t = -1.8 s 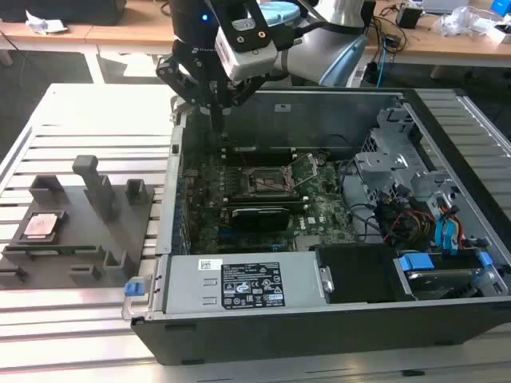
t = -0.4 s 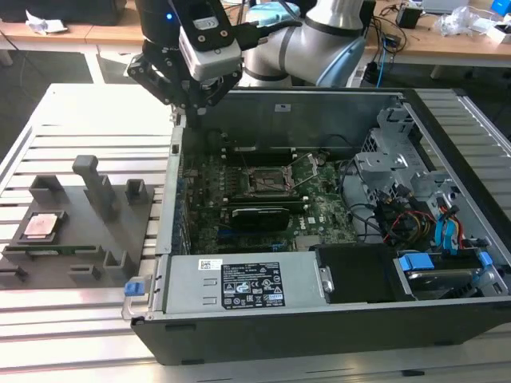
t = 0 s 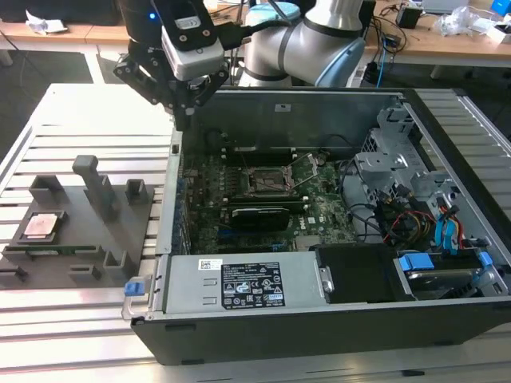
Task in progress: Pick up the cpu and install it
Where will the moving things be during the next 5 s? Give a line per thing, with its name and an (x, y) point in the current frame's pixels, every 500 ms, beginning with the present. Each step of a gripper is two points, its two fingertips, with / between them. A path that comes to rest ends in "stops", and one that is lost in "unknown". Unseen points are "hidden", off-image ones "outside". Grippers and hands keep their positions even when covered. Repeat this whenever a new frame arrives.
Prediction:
gripper: (183, 129)/(182, 129) (167, 129)/(166, 129) (154, 129)/(153, 129) (145, 129)/(145, 129) (131, 129)/(130, 129) (118, 129)/(117, 129) (105, 129)/(104, 129) (94, 129)/(93, 129) (82, 129)/(82, 129) (75, 129)/(74, 129) (65, 129)/(65, 129)

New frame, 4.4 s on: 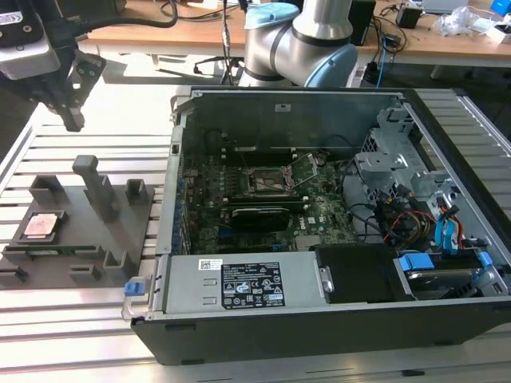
gripper: (76, 129)/(76, 129) (68, 129)/(67, 129) (56, 129)/(55, 129) (45, 129)/(45, 129) (35, 130)/(35, 130) (21, 130)/(20, 130) (7, 130)/(7, 130) outside outside stops

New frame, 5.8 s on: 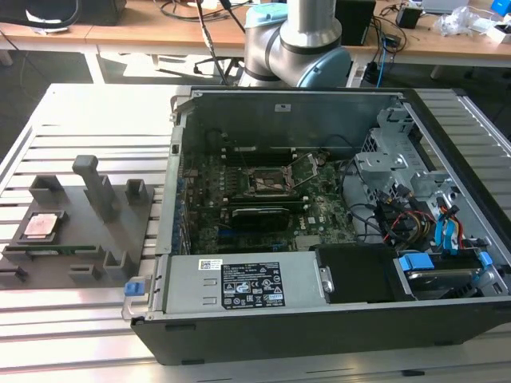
gripper: outside outside outside outside outside outside outside (0, 138)/outside (2, 140)/outside (3, 142)/outside (4, 144)/outside

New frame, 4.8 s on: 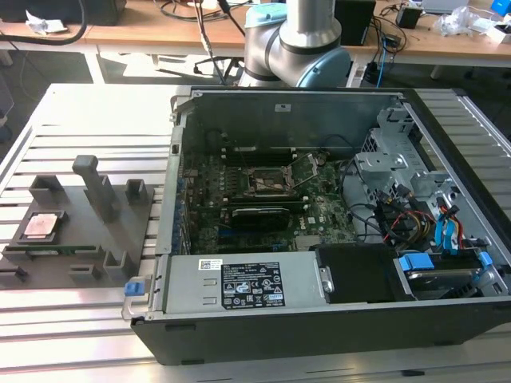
gripper: (4, 143)/outside (5, 145)/outside (6, 147)/outside (9, 150)/outside (11, 153)/outside (12, 155)/outside (13, 157)/outside (15, 159)/outside (16, 161)/outside (17, 162)/outside (19, 165)/outside

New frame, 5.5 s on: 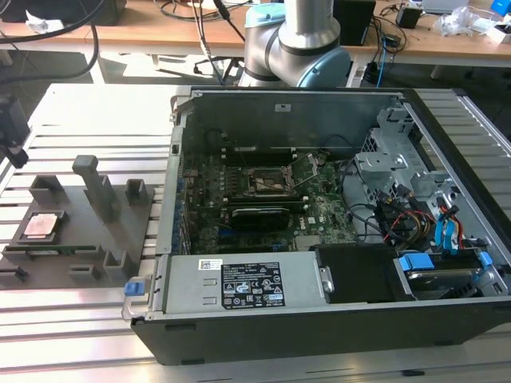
gripper: (20, 166)/outside (21, 168)/outside (22, 169)/outside (23, 171)/outside (25, 173)/outside (25, 174)/outside (26, 175)/outside (27, 177)/outside (28, 178)/outside stops

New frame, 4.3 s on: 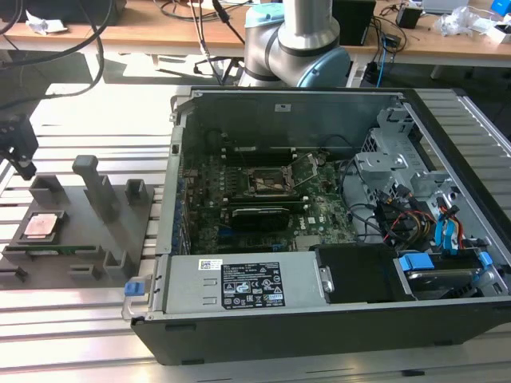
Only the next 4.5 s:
gripper: (29, 178)/outside (30, 180)/outside (30, 181)/outside (31, 182)/outside (32, 183)/outside (33, 185)/outside (34, 187)/outside (35, 188)/outside (37, 190)/outside (39, 194)/(1, 194)

